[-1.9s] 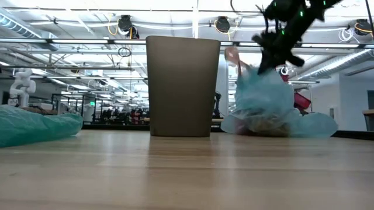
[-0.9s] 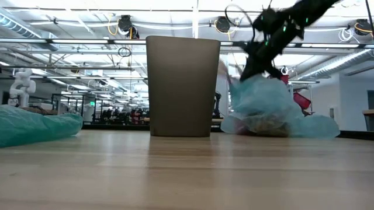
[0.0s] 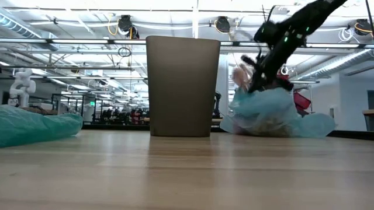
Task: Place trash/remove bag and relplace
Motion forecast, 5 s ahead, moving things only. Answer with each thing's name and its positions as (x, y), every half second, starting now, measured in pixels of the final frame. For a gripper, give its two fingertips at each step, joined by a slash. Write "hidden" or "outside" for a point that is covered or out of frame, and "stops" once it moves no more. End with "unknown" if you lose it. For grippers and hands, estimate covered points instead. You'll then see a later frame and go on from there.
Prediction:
dark gray trash bin: (182, 85) (182, 85) (182, 85) (182, 85) (182, 86) (190, 83) (200, 84) (208, 88) (215, 92) stops
robot's left gripper: outside outside outside (80, 50)/(85, 48) (62, 104)/(65, 104) (69, 109)/(74, 111) (62, 114)/(66, 115) (62, 107)/(62, 107) (104, 48)/(104, 48) (100, 30)/(100, 30) (63, 88)/(64, 88)
robot's right gripper: (247, 93)/(247, 93) (243, 30)/(245, 32) (243, 0)/(244, 4) outside/(243, 2) outside/(243, 0) outside outside outside outside outside outside

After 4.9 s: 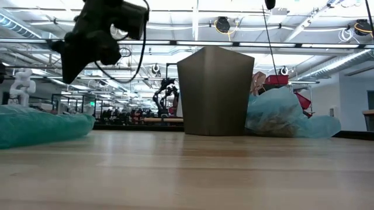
empty green trash bag: (37, 127) (38, 127) (39, 127) (46, 128) (46, 128) (46, 128) (45, 128) (44, 128) (51, 126) (64, 120) (116, 86)
robot's left gripper: (66, 82)/(66, 82) (70, 100)/(74, 99) (69, 126)/(70, 126) (102, 101)/(102, 101) (58, 84)/(60, 84) (30, 113)/(41, 116) (23, 109)/(34, 111) (22, 117)/(35, 121) (22, 128)/(33, 131) (103, 98)/(103, 98) (157, 22)/(157, 22)

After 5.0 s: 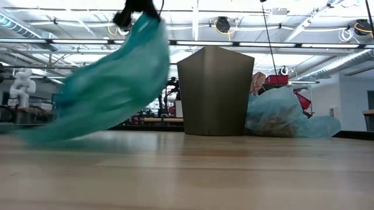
empty green trash bag: (116, 86) (181, 26) (172, 15) (166, 11) (166, 15) (174, 13) (191, 7) (202, 5) (203, 4) (200, 4) (205, 10)
robot's left gripper: (157, 22)/(157, 22) outside outside outside outside outside outside outside outside outside outside

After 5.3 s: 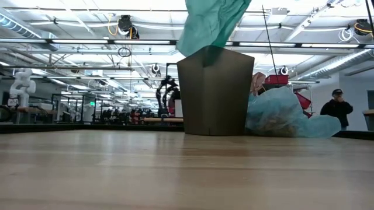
empty green trash bag: (212, 17) (224, 17) (234, 15) (223, 18) (205, 22) (202, 25) (201, 25) (193, 26) (202, 25) (214, 25) (209, 27)
robot's right gripper: outside outside outside outside outside/(213, 2) (228, 26)/(232, 27) outside (186, 2)/(186, 2) (218, 43)/(218, 43) (236, 31)/(236, 31) (216, 7)/(216, 7)

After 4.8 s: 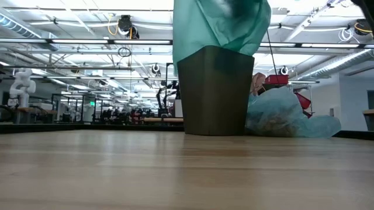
dark gray trash bin: (215, 92) (215, 92) (215, 92) (215, 92) (215, 92) (215, 92) (215, 92) (215, 88) (214, 82) stops
empty green trash bag: (219, 27) (196, 27) (187, 28) (197, 27) (206, 26) (211, 26) (198, 33) (191, 32) (186, 29) (207, 15) (232, 14)
robot's right gripper: (230, 32)/(230, 32) (191, 6)/(191, 6) outside outside (196, 46)/(196, 46) (227, 42)/(227, 42) (211, 67)/(211, 67) (211, 57)/(211, 57) (204, 44)/(204, 44) (214, 16)/(214, 16) outside

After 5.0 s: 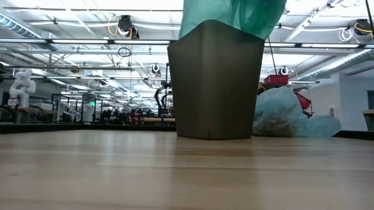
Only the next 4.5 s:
empty green trash bag: (231, 14) (238, 10) (235, 10) (224, 14) (221, 14) (217, 14) (211, 15) (191, 20) (176, 23) (176, 23)
robot's right gripper: outside outside outside outside outside outside outside outside (200, 18)/(200, 18) outside

